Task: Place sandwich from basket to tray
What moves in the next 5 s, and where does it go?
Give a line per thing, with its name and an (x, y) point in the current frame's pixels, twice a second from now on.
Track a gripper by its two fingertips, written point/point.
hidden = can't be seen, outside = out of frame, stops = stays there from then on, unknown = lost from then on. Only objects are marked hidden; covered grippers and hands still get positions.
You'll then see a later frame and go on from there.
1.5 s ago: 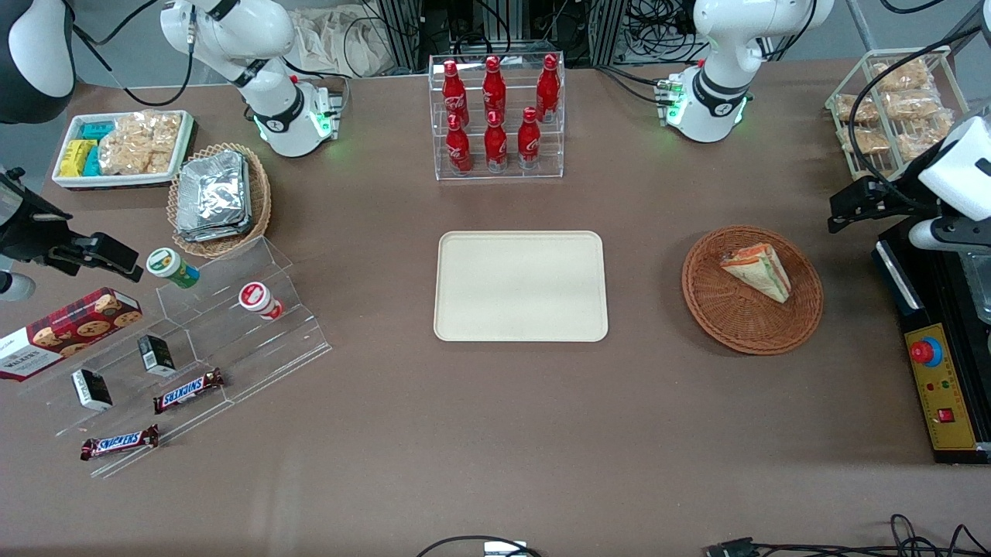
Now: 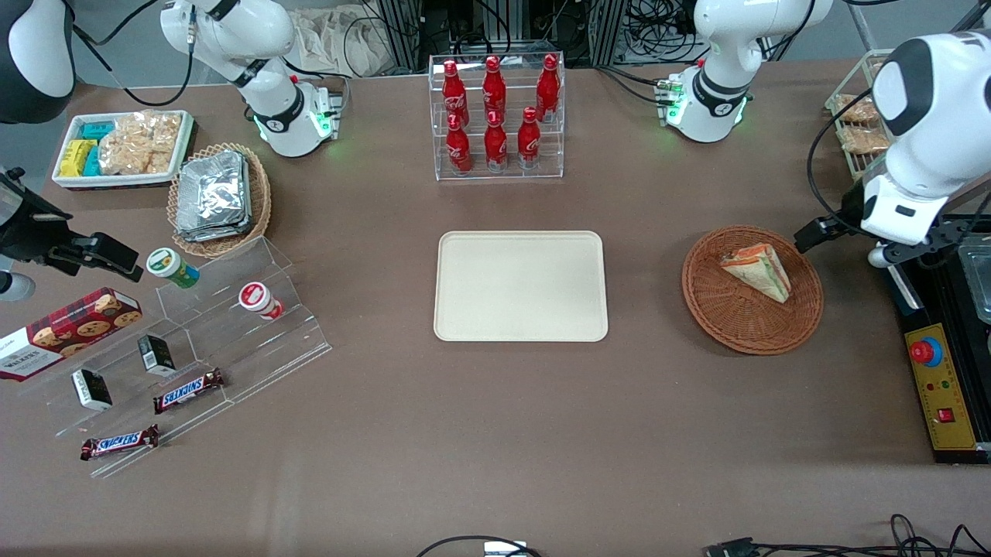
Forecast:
wrapped triangular sandwich: (759, 271) (759, 271) (759, 271) (759, 271) (759, 271) (761, 271) (766, 270) (792, 265) (831, 259) (811, 251) (729, 245)
gripper: (800, 249)/(846, 231) (775, 254)/(813, 233) (763, 256)/(797, 235) (758, 264)/(788, 242) (748, 269)/(776, 248) (754, 266)/(765, 257) (761, 259)/(768, 256) (784, 250)/(793, 248) (831, 240)/(842, 239) (809, 229)/(821, 230) (730, 222)/(742, 225)

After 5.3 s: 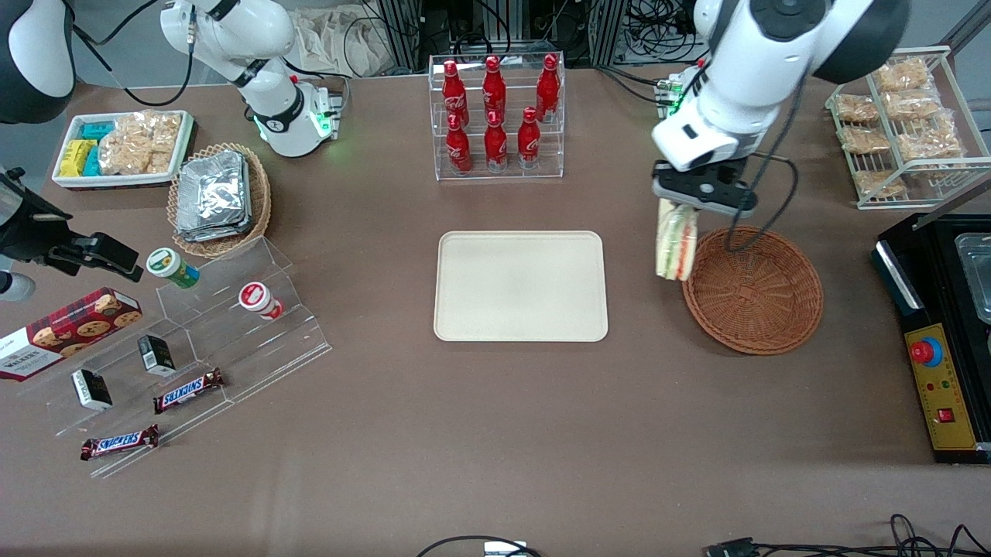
wrapped triangular sandwich: (675, 238) (611, 252) (587, 265) (576, 274) stops
gripper: (679, 215)/(690, 218) (602, 223)/(612, 225) (586, 245)/(595, 246) (572, 260)/(581, 261) (568, 259)/(576, 261) (572, 264)/(579, 265) (561, 262)/(586, 266) (565, 276)/(607, 274) (619, 306)/(667, 294) (672, 330)/(724, 312) (724, 327)/(781, 313)

